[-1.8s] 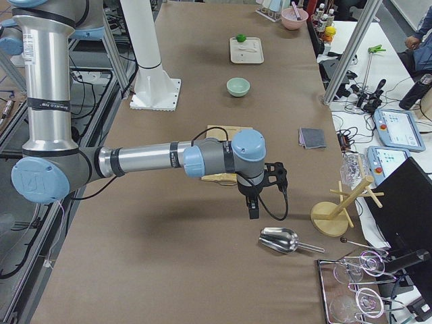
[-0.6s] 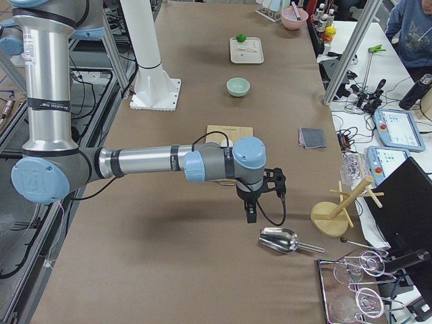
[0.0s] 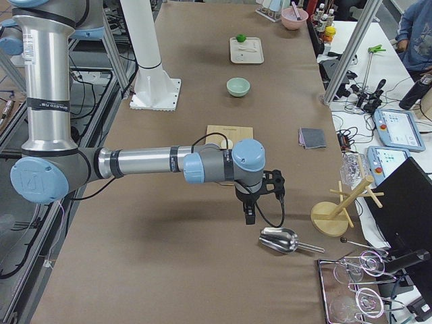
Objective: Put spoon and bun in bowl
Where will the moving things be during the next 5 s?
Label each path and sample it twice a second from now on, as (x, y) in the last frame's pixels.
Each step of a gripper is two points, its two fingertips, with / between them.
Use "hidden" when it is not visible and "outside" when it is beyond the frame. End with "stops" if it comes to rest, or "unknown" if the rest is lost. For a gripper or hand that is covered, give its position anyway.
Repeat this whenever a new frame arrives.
white plastic spoon: (247, 49) (247, 49) (247, 49) (247, 49) (247, 49) (247, 49) (247, 49) (247, 49) (247, 49) (245, 59) (244, 68)
robot's left gripper: outside outside outside (251, 11)/(248, 17) (255, 27)/(252, 33) (254, 41)/(251, 46) (251, 47)/(249, 51) (249, 50)/(248, 51) (250, 52)/(250, 53) (249, 64)/(248, 65) (247, 71)/(246, 72)
robot's right gripper: (247, 196)/(249, 220) (246, 194)/(250, 218) (246, 175)/(249, 197) (243, 149)/(245, 168) (239, 135)/(241, 151) (236, 131)/(239, 147) (235, 130)/(237, 146) (235, 129)/(237, 145) (235, 128)/(237, 143) (230, 131)/(232, 145) (228, 137)/(231, 148)

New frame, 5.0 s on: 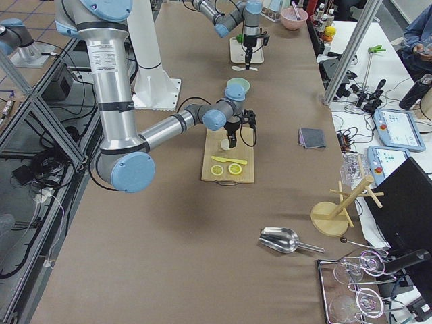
white plastic spoon: (244, 68) (244, 73) (245, 77) (246, 82) (245, 83) stops
round white bun: (227, 144) (229, 137) (231, 130) (233, 124) (233, 111) (234, 99) (234, 87) stops
robot's left gripper: (247, 70)/(247, 71) (245, 74)/(245, 75) (247, 76)/(246, 77) (248, 80)/(247, 82) (254, 67)/(252, 72) (256, 44)/(252, 48) (256, 40)/(252, 44) (256, 35)/(253, 40) (258, 19)/(254, 25) outside/(246, 5) outside/(245, 2)
robot's right gripper: (228, 137)/(231, 148) (227, 142)/(228, 146) (228, 136)/(228, 138) (234, 122)/(234, 123) (239, 99)/(239, 100) (243, 82)/(243, 83) (241, 75)/(240, 79) (252, 81)/(250, 94) (265, 124)/(267, 141) (260, 165)/(266, 185) (257, 184)/(264, 205)

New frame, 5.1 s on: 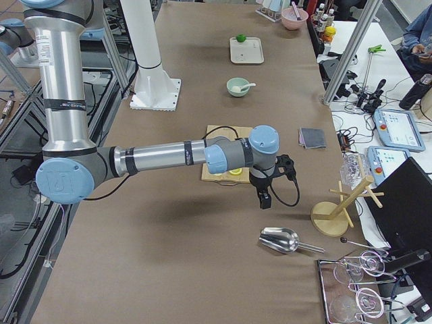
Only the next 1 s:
robot's right gripper: (256, 186)/(263, 206) (252, 191)/(258, 212) (244, 197)/(249, 218)

